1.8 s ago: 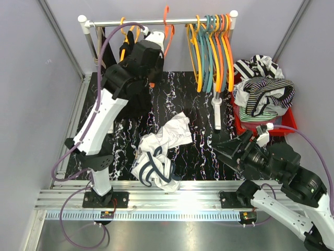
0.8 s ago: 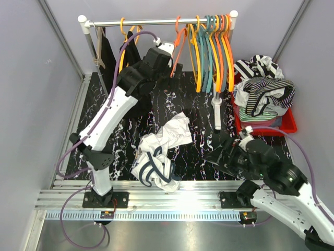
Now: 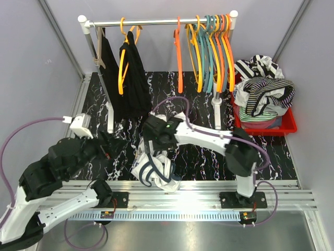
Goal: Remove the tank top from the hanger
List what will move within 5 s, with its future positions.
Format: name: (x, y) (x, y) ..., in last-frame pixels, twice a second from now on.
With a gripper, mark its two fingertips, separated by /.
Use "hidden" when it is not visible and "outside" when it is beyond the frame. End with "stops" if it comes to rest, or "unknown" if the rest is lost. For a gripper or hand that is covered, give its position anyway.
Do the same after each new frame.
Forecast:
white tank top with navy trim: (160, 153) (172, 157) (199, 155) (249, 109) (297, 42) (271, 59) (262, 67) stops
robot's left gripper: (109, 141)/(126, 140) (103, 152)/(118, 151) (111, 153)/(125, 154) (117, 150)/(132, 151) (116, 145)/(132, 147) (121, 144)/(137, 146) (119, 141)/(134, 144) (110, 104)/(132, 109) (103, 74)/(129, 74) (112, 68)/(135, 71) (121, 76)/(140, 80)
robot's right gripper: (149, 153)/(167, 150) (159, 158)/(159, 157) (208, 150)/(208, 150) (259, 115)/(259, 115) (324, 10)/(324, 11) (280, 50)/(281, 61) (282, 42)/(291, 60) (238, 98)/(251, 106) (212, 138)/(218, 140) (206, 148)/(215, 152) (205, 148)/(215, 151)

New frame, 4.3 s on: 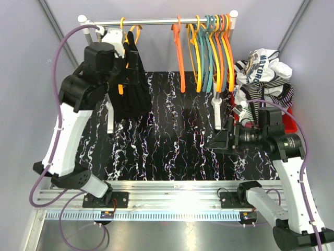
yellow plastic hanger: (127, 55) (128, 55) (130, 55) (135, 50) (136, 63) (132, 119) (139, 152) (140, 159) (139, 159) (137, 160) (136, 157)
black tank top: (134, 81) (134, 81) (135, 81) (139, 76) (139, 83) (137, 111) (141, 125) (140, 129) stops
robot's left gripper: (111, 69)/(135, 71) (116, 71)/(137, 74) (129, 78)/(132, 79) (128, 73)/(130, 73) (126, 83)/(127, 83) (118, 143)/(119, 143) (122, 177)/(123, 178) (122, 182)/(123, 182) (123, 182)/(124, 182) (124, 181)/(125, 182) (122, 183)/(123, 183)
robot's right gripper: (206, 146)/(214, 150) (205, 149)/(215, 152) (205, 148)/(215, 151) (205, 147)/(216, 151) (204, 146)/(215, 149) (184, 145)/(196, 145) (154, 142)/(171, 136) (151, 146)/(165, 142) (154, 148)/(169, 144) (152, 152)/(160, 149) (176, 139)/(176, 139)

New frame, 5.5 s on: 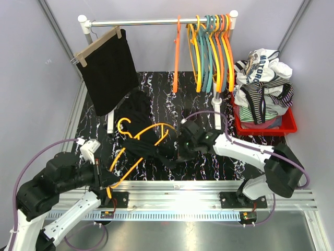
yellow plastic hanger: (137, 150) (138, 127) (138, 112) (142, 133) (145, 134) (144, 128) (143, 124) (151, 116) (146, 128) (144, 134) (147, 140)
black tank top: (142, 133) (141, 141) (144, 154) stops
robot's left gripper: (118, 178)/(119, 178) (127, 150)/(128, 150) (130, 137)/(131, 137) (135, 158)/(136, 158) (135, 158)/(136, 158) (134, 154)/(135, 154) (128, 163)/(132, 163) (118, 161)/(133, 163) (123, 146)/(140, 150) (138, 147)/(149, 157) (150, 156)/(156, 163)
robot's right gripper: (174, 161)/(174, 161) (153, 205)/(153, 205) (158, 196)/(174, 187) (150, 160)/(169, 157) (120, 139)/(138, 144) (127, 135)/(127, 135) (128, 133)/(128, 133) (138, 126)/(138, 126) (136, 139)/(136, 139) (134, 148)/(134, 148) (143, 154)/(143, 154)

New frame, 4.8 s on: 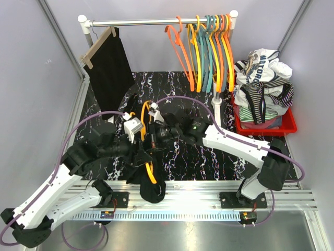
yellow plastic hanger: (146, 139) (149, 143) (152, 146) (153, 139) (152, 117) (150, 112) (149, 113) (147, 116) (146, 117) (141, 120) (144, 78)
black tank top: (145, 153) (145, 153) (145, 153) (148, 157) (153, 165) (155, 168) stops
robot's left gripper: (146, 153)/(152, 159) (151, 157)/(159, 170) (155, 165)/(159, 180) (157, 179)/(157, 179) (162, 190)/(165, 208) (139, 160)/(155, 170) (129, 151)/(149, 157) (133, 147)/(152, 152) (138, 147)/(140, 147) (132, 149)/(134, 150) (134, 105)/(136, 106)
robot's right gripper: (139, 152)/(139, 152) (144, 154)/(144, 154) (147, 155)/(147, 155) (150, 154)/(150, 154) (144, 129)/(144, 129) (139, 128)/(139, 128) (135, 126)/(135, 126) (134, 129)/(134, 129) (134, 126)/(134, 126) (148, 126)/(157, 138) (183, 147)/(192, 153)

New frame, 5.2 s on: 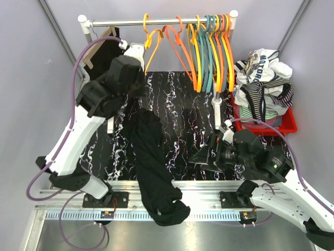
orange plastic hanger: (182, 54) (181, 54) (176, 55) (174, 55) (178, 55) stops
yellow plastic hanger: (146, 56) (155, 54) (161, 54) (158, 55) (158, 54) (163, 55) stops
black tank top: (155, 168) (155, 168) (155, 168) (155, 168) (155, 168) (156, 166) (159, 164) (163, 167) (168, 165) (199, 154) (237, 126)
robot's left gripper: (141, 84)/(143, 84) (148, 78)/(150, 78) (132, 97)/(154, 101) (102, 138)/(122, 138) (97, 148)/(116, 147) (99, 148)/(118, 148) (100, 150)/(118, 149) (102, 150)/(119, 149) (101, 151)/(118, 150) (107, 149)/(124, 149) (115, 147)/(133, 149)
robot's right gripper: (190, 160)/(201, 166) (194, 163)/(205, 169) (183, 163)/(198, 168) (144, 158)/(161, 152) (152, 164)/(155, 162) (138, 132)/(138, 132) (178, 176)/(178, 176) (158, 186)/(173, 174) (173, 177)/(173, 177) (211, 156)/(212, 157) (243, 127)/(244, 128)

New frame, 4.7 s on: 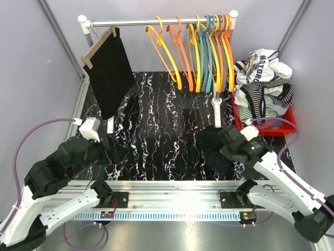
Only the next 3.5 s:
orange plastic hanger: (181, 54) (180, 54) (180, 55) (180, 55) (178, 55) (177, 55) (176, 55) (174, 54)
yellow plastic hanger: (164, 54) (164, 54) (162, 55) (160, 55) stops
black tank top: (217, 149) (248, 112) (255, 89) (259, 75) (261, 74) stops
robot's left gripper: (110, 149)/(128, 149) (116, 147)/(134, 149) (119, 142)/(136, 145) (122, 141)/(140, 143) (124, 139)/(142, 142) (123, 137)/(138, 141) (125, 136)/(139, 143) unknown
robot's right gripper: (224, 150)/(225, 151) (259, 97)/(260, 99) (277, 41)/(278, 43) (262, 86)/(264, 91) (264, 75)/(275, 89) (248, 91)/(260, 106) (235, 117)/(244, 123) unknown

